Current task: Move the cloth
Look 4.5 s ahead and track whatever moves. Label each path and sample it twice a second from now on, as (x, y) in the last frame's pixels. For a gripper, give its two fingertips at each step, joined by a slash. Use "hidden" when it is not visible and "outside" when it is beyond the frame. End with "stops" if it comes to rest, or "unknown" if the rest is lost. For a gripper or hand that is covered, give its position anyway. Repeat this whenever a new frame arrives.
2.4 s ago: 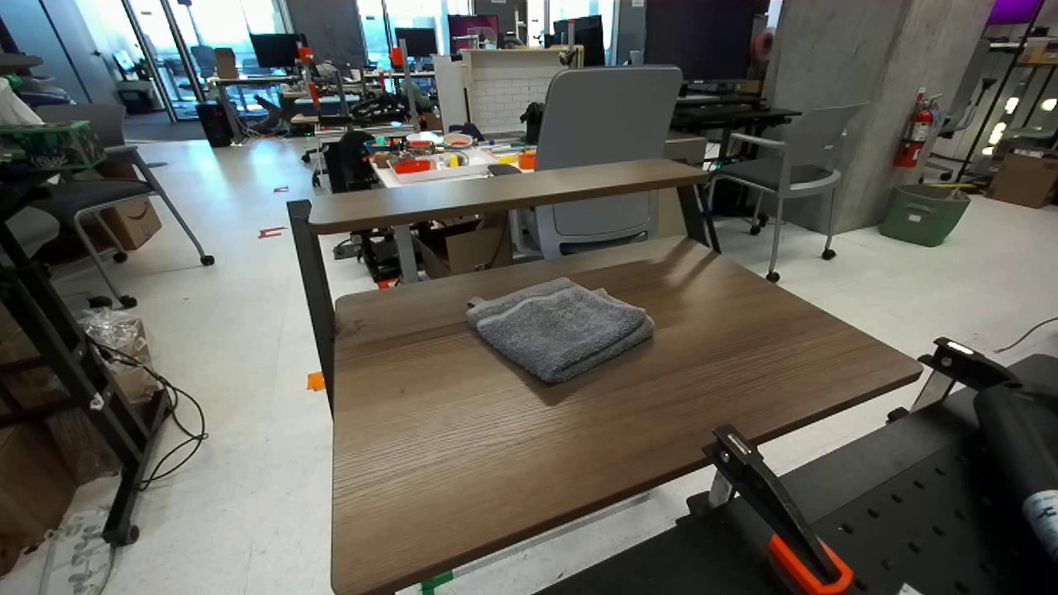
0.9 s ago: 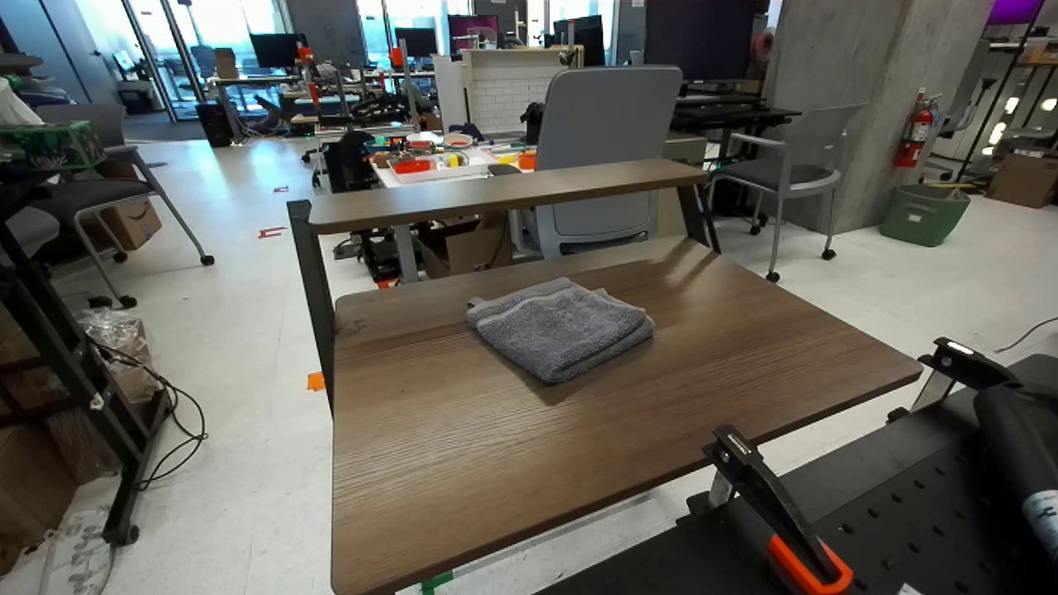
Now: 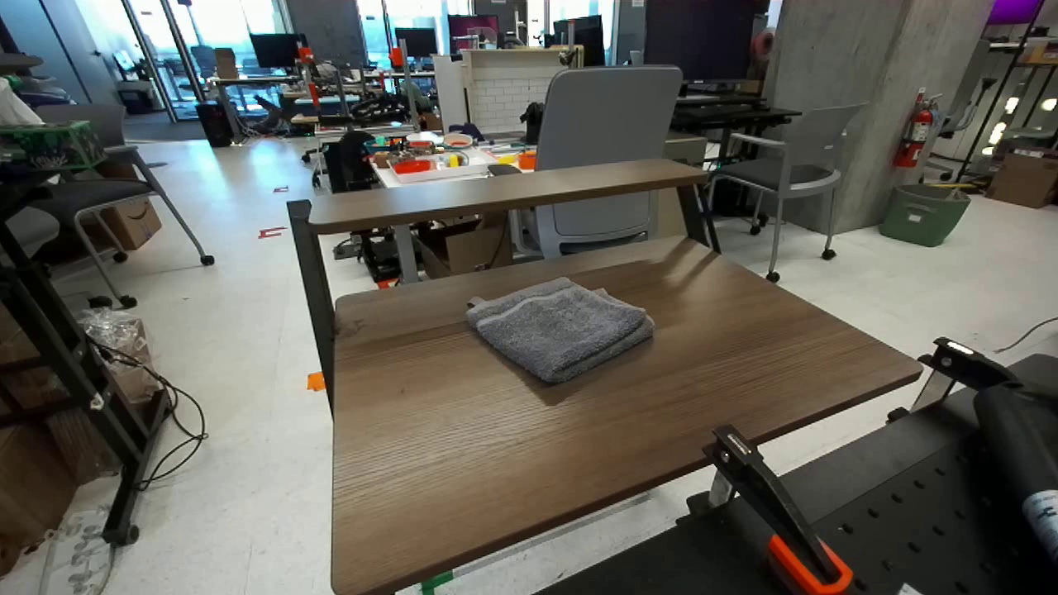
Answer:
gray folded cloth: (559, 329) (559, 329) (559, 329) (559, 329) (559, 329) (559, 329) (565, 327) (611, 315) (662, 304) (703, 297)
gripper: outside outside (941, 57)/(862, 72) (708, 162)/(634, 177) (627, 236)/(561, 251) (591, 289)/(530, 306) (597, 327)/(539, 347) (626, 319)/(570, 338) (698, 317)/(641, 325) (730, 315)/(671, 316)

